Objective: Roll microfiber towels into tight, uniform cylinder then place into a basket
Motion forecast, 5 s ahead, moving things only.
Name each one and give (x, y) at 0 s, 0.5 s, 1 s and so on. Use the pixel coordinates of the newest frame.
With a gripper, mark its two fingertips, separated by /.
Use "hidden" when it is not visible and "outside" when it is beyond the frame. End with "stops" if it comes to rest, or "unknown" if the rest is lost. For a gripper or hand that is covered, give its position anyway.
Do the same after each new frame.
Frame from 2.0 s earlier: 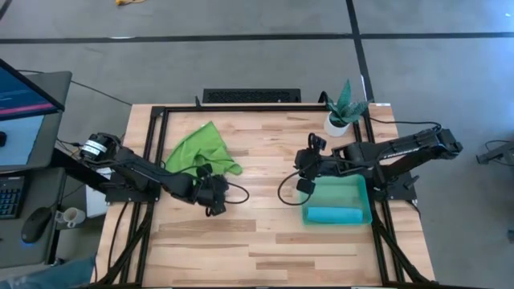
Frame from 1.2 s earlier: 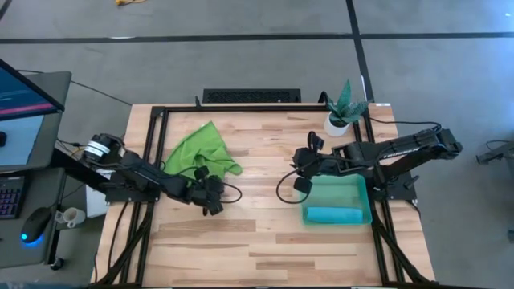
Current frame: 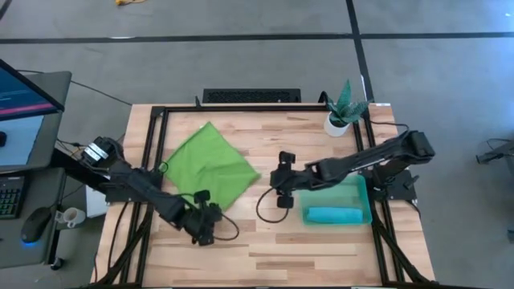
green microfiber towel: (210, 169) (211, 175) (211, 175) (214, 174) (222, 177) (233, 184) (234, 188) (235, 191) (235, 193) (239, 201) (243, 209)
robot's left gripper: (219, 218)/(219, 218) (209, 227)/(209, 227) (207, 226)/(207, 226) (209, 219)/(209, 219) (221, 217)/(221, 217) (224, 222)/(224, 222) (224, 220)/(224, 220) (221, 223)/(221, 223) (219, 223)/(219, 223) (218, 232)/(218, 232) (208, 235)/(208, 235)
robot's right gripper: (269, 184)/(270, 173) (263, 196)/(261, 186) (259, 193)/(258, 185) (259, 186)/(259, 186) (276, 185)/(276, 185) (279, 209)/(279, 208) (274, 215)/(274, 215) (275, 219)/(275, 219) (277, 224)/(277, 224) (282, 236)/(282, 236) (288, 246)/(288, 246)

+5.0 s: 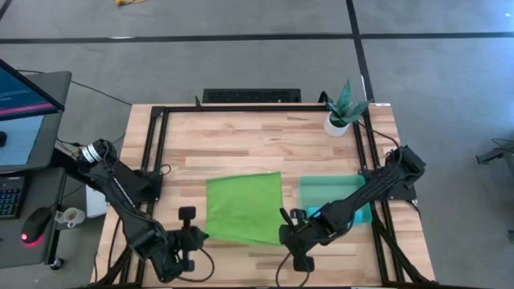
green microfiber towel: (243, 209) (243, 202) (243, 200) (243, 200) (243, 199) (243, 198) (243, 197) (244, 197) (245, 197) (246, 201) (246, 206)
robot's left gripper: (208, 235)/(208, 235) (210, 208)/(210, 208) (210, 192)/(210, 192) (210, 189)/(210, 189) (206, 180)/(208, 184) (206, 186)/(208, 191) (213, 194)/(214, 199) (220, 191)/(222, 196) (227, 190)/(229, 195) (224, 195)/(227, 199) (225, 210)/(227, 214)
robot's right gripper: (288, 246)/(288, 246) (279, 203)/(279, 203) (278, 195)/(278, 195) (277, 187)/(277, 187) (274, 185)/(274, 185) (273, 180)/(274, 179) (272, 180)/(276, 175) (272, 176)/(276, 168) (264, 210)/(266, 202) (263, 206)/(266, 200) (272, 190)/(274, 186)

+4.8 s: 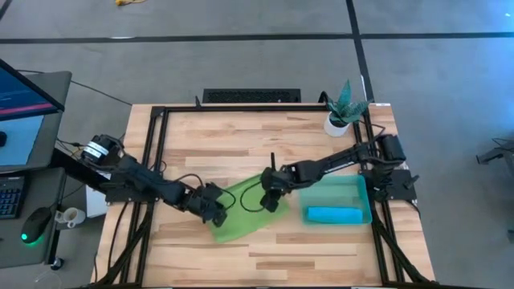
green microfiber towel: (246, 206) (246, 208) (246, 208) (243, 186) (244, 183) (245, 185) (245, 188) (244, 196) stops
robot's left gripper: (222, 207)/(225, 211) (239, 195)/(240, 201) (249, 187)/(249, 192) (235, 170)/(237, 174) (234, 165)/(237, 168) (220, 176)/(222, 181) (221, 190)/(223, 195) (225, 205)/(226, 210) (226, 214)/(226, 220) (219, 231)/(219, 238) (224, 234)/(224, 245)
robot's right gripper: (265, 195)/(267, 190) (272, 189)/(275, 184) (274, 189)/(276, 184) (275, 181)/(278, 176) (275, 180)/(278, 175) (274, 177)/(276, 172) (270, 175)/(273, 171) (265, 183)/(267, 178) (255, 213)/(255, 206) (257, 226)/(256, 219) (256, 244)/(252, 230)

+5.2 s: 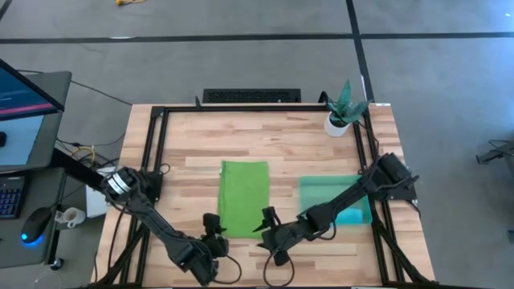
green microfiber towel: (244, 199) (244, 199) (244, 199) (244, 199) (244, 199) (246, 201) (249, 203) (251, 206) (255, 219) (254, 232) (254, 239)
robot's left gripper: (227, 230)/(226, 240) (227, 227)/(227, 237) (225, 226)/(225, 236) (225, 226)/(225, 235) (226, 230)/(226, 234) (228, 233)/(228, 234) (228, 234)/(228, 234) (229, 240)/(229, 240) (230, 250)/(230, 250) (228, 276)/(228, 276) (240, 239)/(240, 239)
robot's right gripper: (256, 245)/(253, 231) (259, 243)/(257, 229) (260, 243)/(259, 230) (260, 244)/(258, 230) (260, 244)/(258, 231) (260, 241)/(260, 235) (261, 242)/(261, 242) (262, 245)/(262, 245) (265, 257)/(265, 257) (267, 285)/(267, 284) (274, 240)/(274, 240)

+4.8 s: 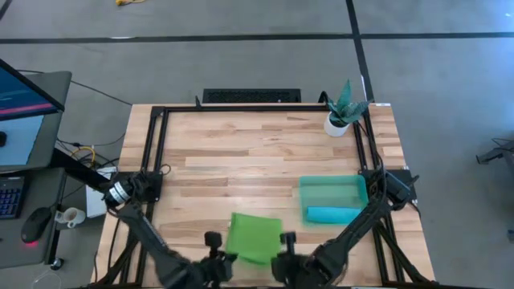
green microfiber towel: (254, 240) (254, 238) (253, 237) (253, 235) (253, 234) (253, 234) (253, 234) (250, 224) (249, 220) (249, 219) (245, 199)
robot's left gripper: (237, 255)/(237, 255) (237, 228)/(237, 228) (238, 222)/(238, 222) (237, 217)/(238, 221) (241, 223)/(242, 231) (245, 230)/(247, 237) (240, 228)/(242, 234) (233, 213)/(234, 219) (229, 200)/(230, 205) (237, 210)/(237, 217) (235, 187)/(234, 193)
robot's right gripper: (272, 262)/(272, 262) (272, 229)/(272, 229) (272, 225)/(272, 224) (272, 225)/(273, 224) (270, 222)/(271, 219) (276, 217)/(279, 207) (274, 234)/(276, 228) (275, 215)/(275, 214) (277, 198)/(278, 197) (279, 202)/(280, 201) (282, 195)/(283, 194)

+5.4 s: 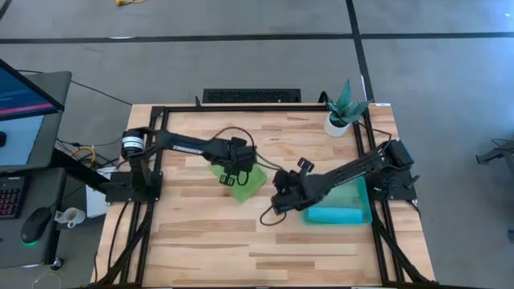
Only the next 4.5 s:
green microfiber towel: (239, 173) (238, 174) (238, 176) (236, 184) (233, 194) stops
robot's left gripper: (238, 161)/(236, 166) (250, 181)/(249, 187) (242, 191)/(242, 197) (235, 205)/(233, 211) (226, 211)/(223, 217) (216, 225)/(217, 232) (214, 222)/(215, 229) (221, 217)/(221, 224) (225, 206)/(226, 214) (226, 204)/(227, 215)
robot's right gripper: (285, 176)/(285, 175) (298, 169)/(298, 168) (293, 167)/(294, 166) (284, 177)/(284, 176) (275, 182)/(276, 181) (267, 199)/(267, 197) (253, 212)/(253, 209) (251, 213)/(250, 208) (250, 219)/(248, 208) (246, 220)/(244, 208)

